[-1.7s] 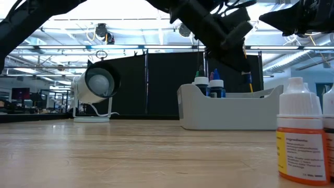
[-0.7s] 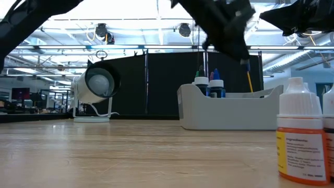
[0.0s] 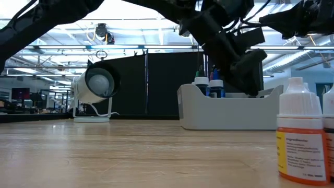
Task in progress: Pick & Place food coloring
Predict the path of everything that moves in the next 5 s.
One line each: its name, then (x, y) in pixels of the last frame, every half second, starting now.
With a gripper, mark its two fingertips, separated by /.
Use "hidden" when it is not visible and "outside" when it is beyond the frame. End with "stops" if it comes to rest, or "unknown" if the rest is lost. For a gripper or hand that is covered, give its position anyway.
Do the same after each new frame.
robot's left gripper: (254, 92)/(257, 93) (254, 100)/(257, 101) (256, 101)/(259, 103) (258, 102)/(261, 103) (259, 101)/(264, 102) (238, 46)/(241, 45) (182, 37)/(182, 37) (152, 41)/(152, 40) (153, 40)/(153, 39) (154, 34)/(153, 33) (154, 28)/(154, 26)
robot's right gripper: (262, 21)/(262, 21) (262, 21)/(262, 21) (262, 22)/(262, 22) (262, 22)/(262, 22) (262, 22)/(261, 22) (262, 22)/(261, 22) (261, 25)/(261, 25) (261, 29)/(261, 29) (254, 34)/(254, 34) (240, 11)/(240, 11) (325, 14)/(325, 14)

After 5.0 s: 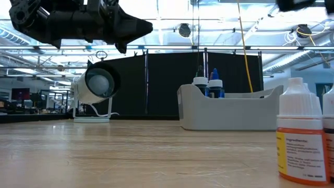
small orange food coloring bottle: (307, 128) (307, 128) (307, 128) (307, 128) (307, 128) (307, 128) (307, 128) (307, 128) (307, 128) (311, 128) (292, 95)
robot's right gripper: (325, 14)/(325, 14) outside outside/(285, 7) outside/(272, 59) (311, 72)/(261, 76) (309, 71)/(259, 75) (323, 79)/(268, 80) (313, 105)/(265, 101) (320, 93)/(268, 90) (314, 127)/(261, 117) (294, 121)/(276, 118)

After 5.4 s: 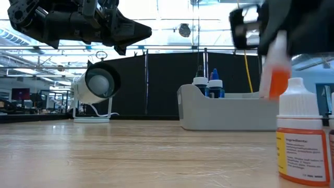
small orange food coloring bottle: (276, 68) (261, 73) (246, 78) (238, 87) (232, 90) (229, 90) hidden hidden hidden hidden hidden
robot's right gripper: (277, 63)/(263, 63) (234, 22)/(233, 22) (239, 67)/(239, 67) (234, 86)/(235, 86) (230, 83)/(232, 82) (223, 89)/(224, 88) (224, 97)/(225, 97) (224, 96)/(225, 96) (221, 99)/(223, 98) (224, 100)/(225, 100) (220, 100)/(223, 99)

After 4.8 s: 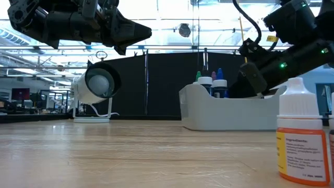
robot's left gripper: (153, 33)/(153, 31) (153, 33)/(153, 31) (153, 33)/(153, 31) (154, 34)/(153, 32) (153, 44)/(153, 42) (169, 53)/(169, 53) outside (323, 60)/outside (322, 121)/outside (328, 116)/outside (333, 114)/outside
robot's right gripper: (221, 101)/(223, 101) (218, 87)/(221, 87) (241, 63)/(242, 64) (265, 64)/(265, 64) (264, 62)/(264, 62) (265, 49)/(265, 49) (265, 48)/(265, 48) (265, 52)/(265, 52) (266, 54)/(266, 54) (266, 54)/(266, 54) (263, 55)/(263, 55)

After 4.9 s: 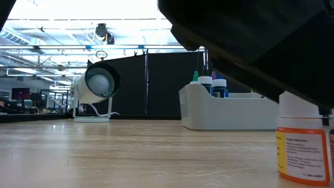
orange bottle with yellow label: (301, 134) (295, 135) hidden (253, 42) (248, 51) hidden hidden hidden hidden hidden hidden
robot's left gripper: (329, 115)/outside (330, 114)/outside outside (260, 14)/(264, 11) (253, 45)/(255, 43) (251, 57)/(251, 57) (256, 21)/(257, 18) (261, 6)/outside (208, 61)/(207, 61) outside (161, 7)/(160, 6)
robot's right gripper: (263, 55)/(263, 55) (263, 56)/(263, 56) (263, 55)/(262, 55) (266, 42)/(266, 42) (280, 13)/(280, 13) (285, 7)/(285, 7) (284, 14)/(284, 14) (284, 15)/(284, 15) (292, 13)/(292, 13) outside outside

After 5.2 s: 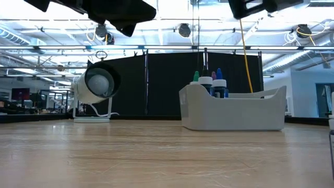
small black food coloring bottle: (333, 134) (333, 134) (332, 134) (329, 120) (325, 85) (270, 32) (240, 53) (235, 85) hidden hidden hidden
robot's right gripper: outside outside/(289, 48) outside/(284, 97) outside/(288, 128) outside/(316, 128) outside/(239, 1) (237, 58)/(237, 58) (231, 91)/(231, 91) (230, 104)/(230, 104) (228, 109)/(229, 108) (230, 79)/(230, 80)

